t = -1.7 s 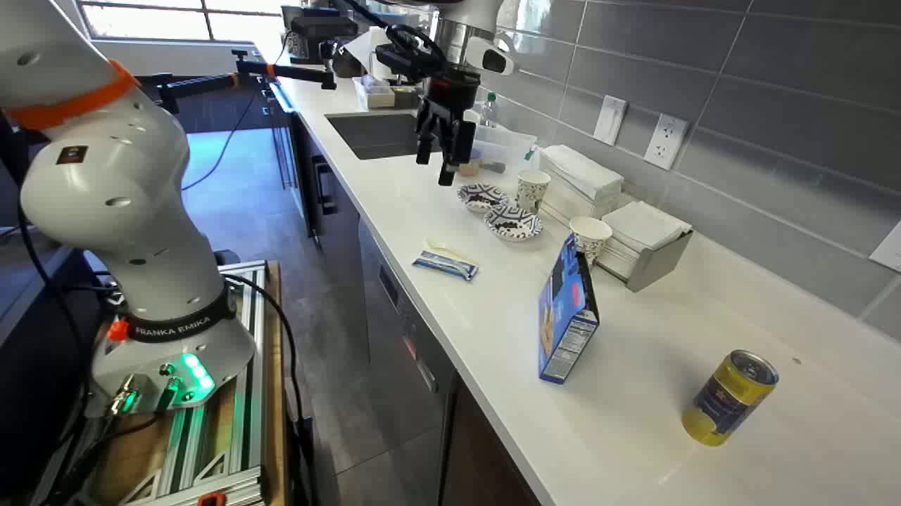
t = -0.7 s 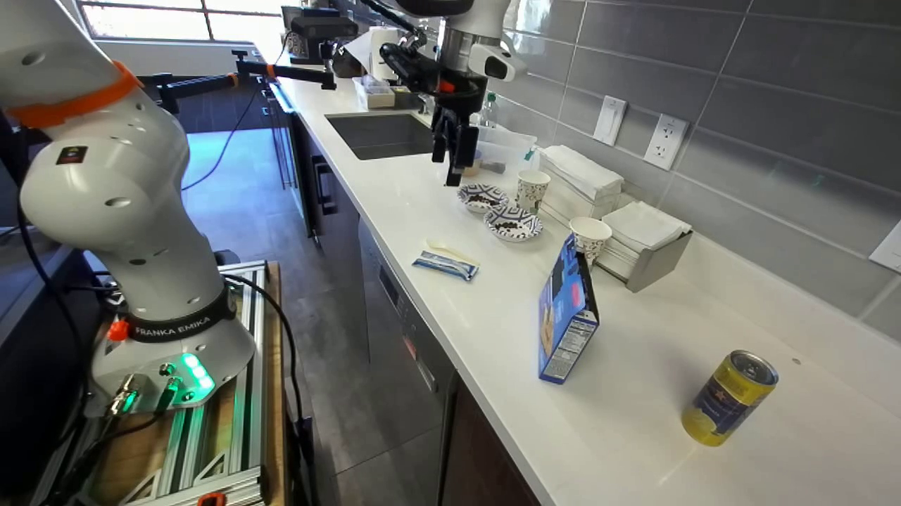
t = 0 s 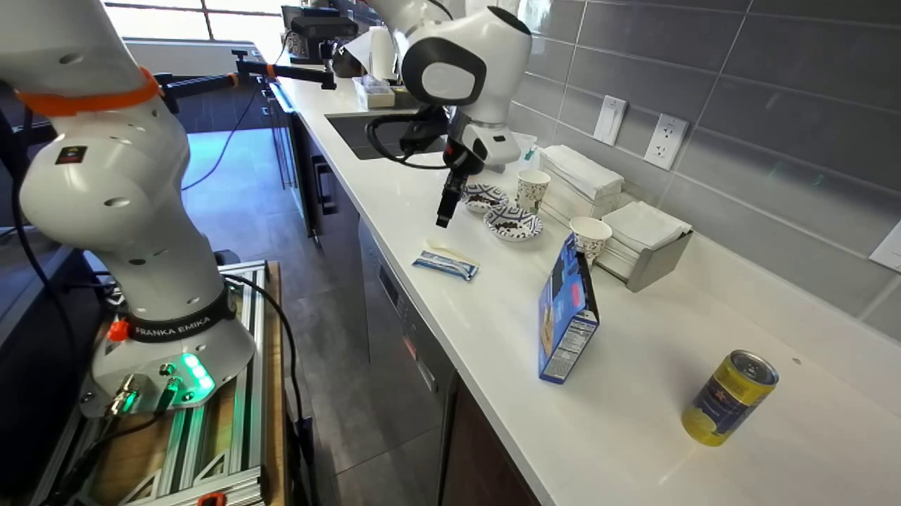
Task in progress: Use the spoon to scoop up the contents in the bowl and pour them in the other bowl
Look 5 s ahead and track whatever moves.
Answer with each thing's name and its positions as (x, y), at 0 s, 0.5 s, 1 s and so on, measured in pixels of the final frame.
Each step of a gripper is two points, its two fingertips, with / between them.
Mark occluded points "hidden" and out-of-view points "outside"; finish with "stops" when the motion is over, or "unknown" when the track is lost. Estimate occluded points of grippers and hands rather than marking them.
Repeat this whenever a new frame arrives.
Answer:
gripper: (443, 226)/(451, 200) (437, 240)/(455, 214) (437, 243)/(454, 218) (432, 236)/(448, 211) (440, 247)/(455, 223) (444, 250)/(451, 240) (447, 251)/(449, 247) stops

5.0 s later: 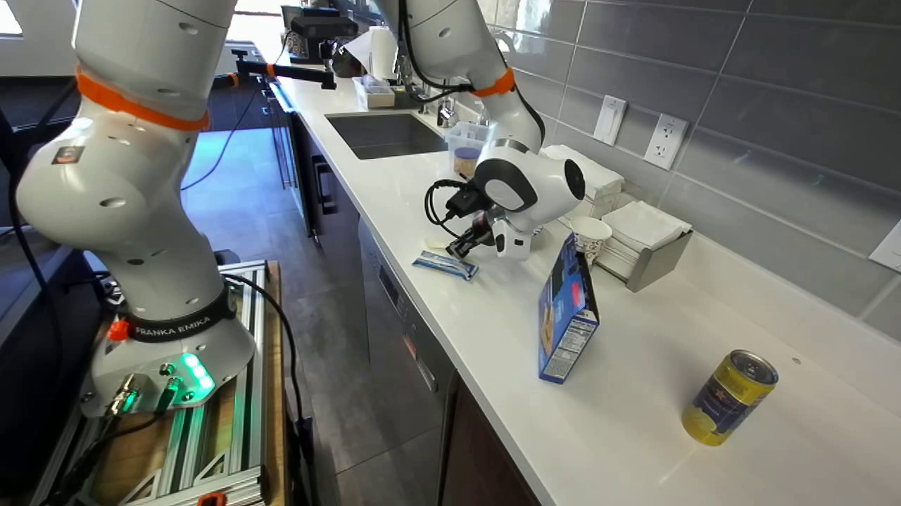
cream plastic spoon: (449, 250) (449, 220) (476, 200) (481, 195) (485, 192) stops
gripper: (449, 253)/(452, 250) (448, 223)/(451, 219) (483, 205)/(485, 201) (492, 192)/(494, 188) (492, 192)/(494, 188) (495, 188)/(497, 184) stops

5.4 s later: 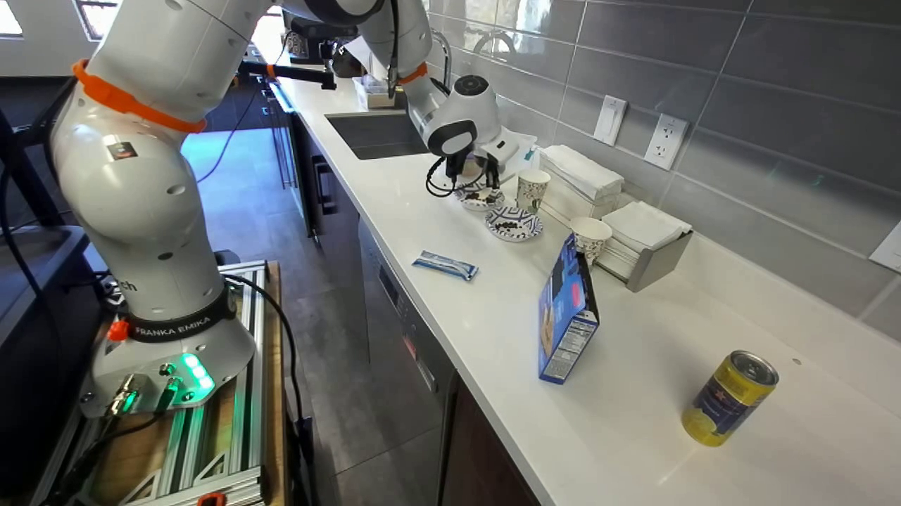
cream plastic spoon: (489, 190) (481, 192) (478, 195) (476, 197) (476, 200) (475, 202) (475, 203) (475, 205) (468, 207) (459, 210) (458, 210)
patterned paper bowl with dark pieces: (480, 198) (475, 198) (472, 201) (470, 204) (471, 209) (470, 210) (470, 211) (470, 212) (463, 213) (454, 215) (453, 215)
gripper: (497, 187)/(497, 184) (488, 188)/(488, 184) (483, 191)/(483, 188) (483, 197)/(483, 194) (483, 201)/(483, 198) (481, 202)/(481, 199) (483, 203)/(483, 200) (484, 203)/(483, 200) (478, 206)/(477, 203) (467, 210)/(466, 207) (466, 207)/(465, 204)

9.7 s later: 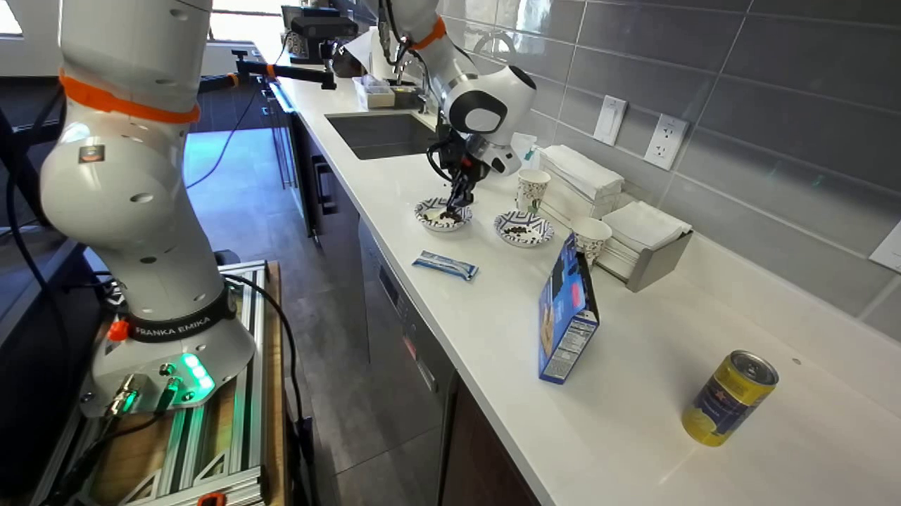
cream plastic spoon: (443, 212) (467, 200) (493, 191) (525, 192) (545, 202) (550, 206) (554, 206) (547, 200) (527, 188) (503, 191) (488, 214)
gripper: (451, 211)/(451, 208) (463, 202)/(464, 198) (500, 192)/(502, 189) (535, 196)/(537, 192) (553, 206)/(555, 202) (558, 207)/(559, 204) (564, 201)/(564, 197) (559, 196)/(560, 193) (539, 181)/(541, 178) (507, 189)/(509, 186) (493, 219)/(494, 215)

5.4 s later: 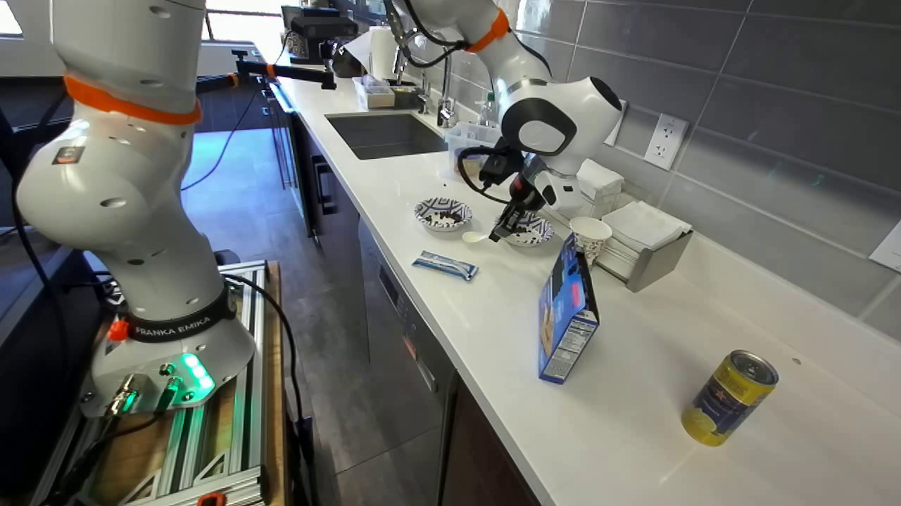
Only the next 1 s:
cream plastic spoon: (489, 238) (490, 252) (491, 260)
gripper: (494, 240)/(495, 237) (493, 253)/(495, 249) (496, 236)/(500, 218)

